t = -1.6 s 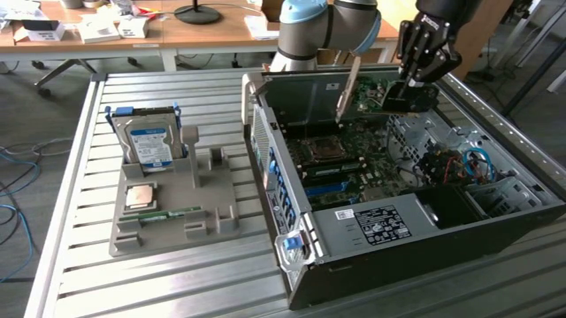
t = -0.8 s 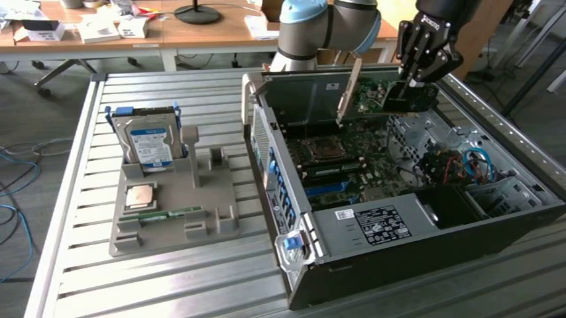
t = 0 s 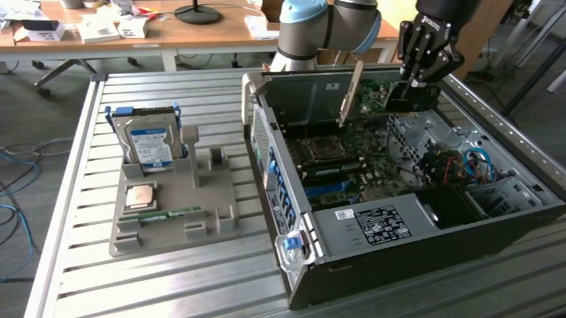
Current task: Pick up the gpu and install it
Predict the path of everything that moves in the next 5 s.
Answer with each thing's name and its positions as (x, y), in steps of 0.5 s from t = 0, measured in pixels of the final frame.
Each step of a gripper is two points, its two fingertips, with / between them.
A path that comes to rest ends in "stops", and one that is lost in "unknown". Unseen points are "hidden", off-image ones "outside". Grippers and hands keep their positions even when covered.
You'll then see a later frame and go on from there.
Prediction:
green graphics card: (392, 98) (391, 98) (390, 98) (389, 99) (388, 99) (386, 99) (382, 99) (379, 100) (376, 100) (374, 102) (372, 104)
gripper: (402, 89)/(407, 95) (402, 89)/(407, 95) (402, 89)/(407, 95) (400, 90)/(405, 95) (398, 90)/(403, 96) (398, 90)/(403, 96) (396, 91)/(401, 96) (392, 91)/(397, 97) (386, 92)/(391, 97) (383, 93)/(388, 99) (381, 96)/(386, 101)

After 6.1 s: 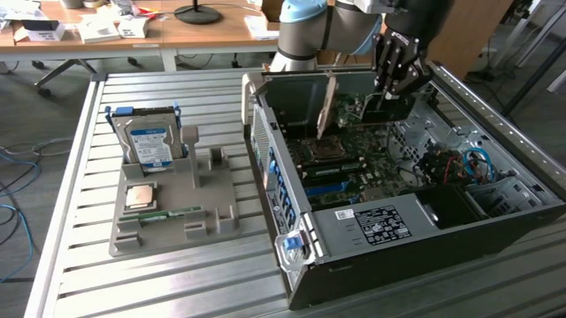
green graphics card: (367, 109) (365, 111) (364, 114) (362, 117) (361, 119) (360, 121) (358, 124) (357, 126) (356, 128) stops
gripper: (377, 101)/(381, 107) (375, 104)/(379, 110) (373, 107)/(377, 113) (371, 111)/(375, 117) (370, 112)/(375, 118) (370, 113)/(374, 119) (369, 116)/(373, 122) (368, 118)/(372, 124) (367, 121)/(371, 127) (366, 123)/(370, 129) (365, 125)/(369, 131)

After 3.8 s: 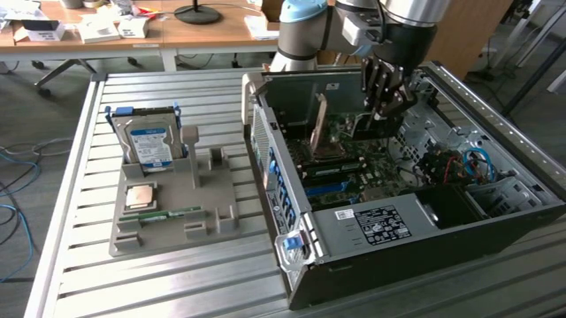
green graphics card: (356, 127) (356, 129) (355, 131) (355, 133) (355, 133) (355, 135) (355, 137) (356, 139) (357, 141) stops
gripper: (367, 120)/(371, 126) (366, 122)/(370, 128) (365, 124)/(369, 130) (365, 126)/(369, 132) (364, 127)/(368, 133) (365, 128)/(369, 134) (366, 130)/(370, 136) (366, 132)/(370, 138) (367, 133)/(371, 139) stops

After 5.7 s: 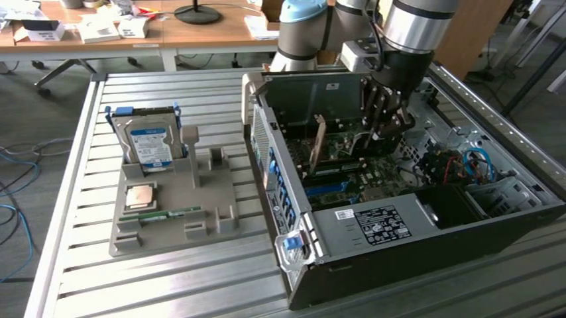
green graphics card: (356, 146) (355, 148) (354, 150) (353, 152) (352, 153) (351, 155) stops

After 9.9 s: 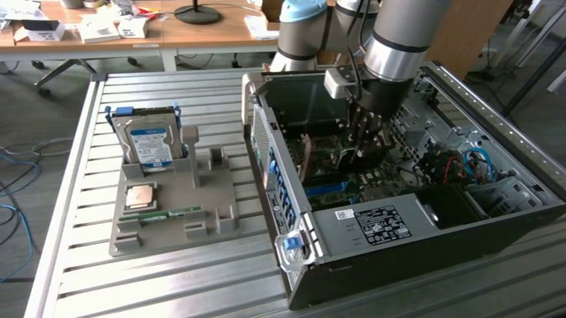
green graphics card: (340, 162) (339, 162) (338, 162) (337, 163) (336, 164) (335, 165) (333, 166) (332, 167) stops
gripper: (352, 153)/(356, 159) (352, 154)/(355, 160) (351, 154)/(354, 161) (349, 155)/(353, 162) (349, 157)/(352, 163) (348, 157)/(351, 164) (346, 158)/(349, 164) (345, 159)/(348, 166) stops

